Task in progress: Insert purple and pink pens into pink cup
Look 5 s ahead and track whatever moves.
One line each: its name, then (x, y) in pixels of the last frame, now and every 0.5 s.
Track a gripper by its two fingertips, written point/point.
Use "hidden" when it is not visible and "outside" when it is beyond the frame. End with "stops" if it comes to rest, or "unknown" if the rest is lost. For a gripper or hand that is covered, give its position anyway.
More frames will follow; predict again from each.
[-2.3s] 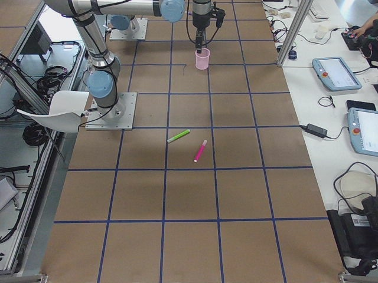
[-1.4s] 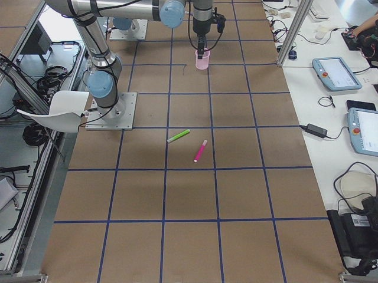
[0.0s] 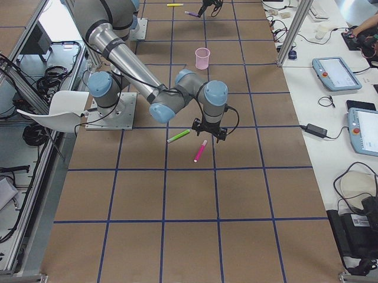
pink pen: (200, 151) (200, 151) (200, 151) (200, 151) (200, 151) (201, 149) (206, 133) (210, 116) (214, 99) (211, 78) (209, 57)
left gripper: (198, 136)/(217, 143) (195, 144)/(215, 150) (193, 151)/(212, 156) (192, 153)/(209, 157) (190, 156)/(206, 159) (190, 155)/(204, 158) (197, 138)/(208, 139) (205, 120)/(213, 121) (211, 102)/(216, 103) (209, 81)/(214, 81) (207, 60)/(211, 60)

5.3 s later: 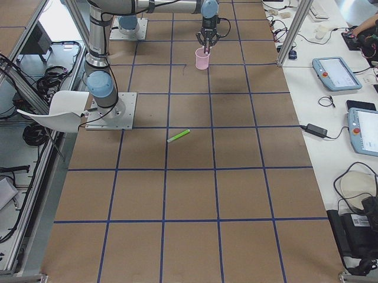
pink pen: (207, 45) (204, 48) (201, 52) (202, 54) (202, 57) stops
left gripper: (206, 48)/(210, 48) (202, 48)/(206, 49) (199, 49)/(203, 50) (198, 50)/(205, 51) (196, 51)/(206, 52) (197, 49)/(209, 53) (201, 44)/(214, 52) (203, 54)/(207, 53) (203, 61)/(200, 54) (198, 58)/(198, 52) (194, 55)/(196, 50)

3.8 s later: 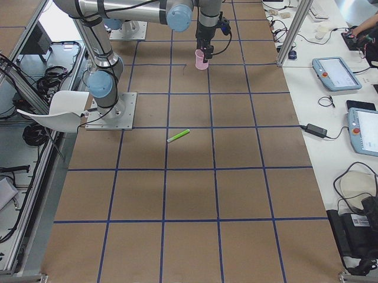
purple pen: hidden hidden (206, 44) (206, 44) (207, 45) (207, 46) (206, 51) (204, 57) stops
left gripper: (205, 62)/(201, 55) (200, 59)/(199, 53) (196, 56)/(196, 51) (194, 55)/(196, 50) stops

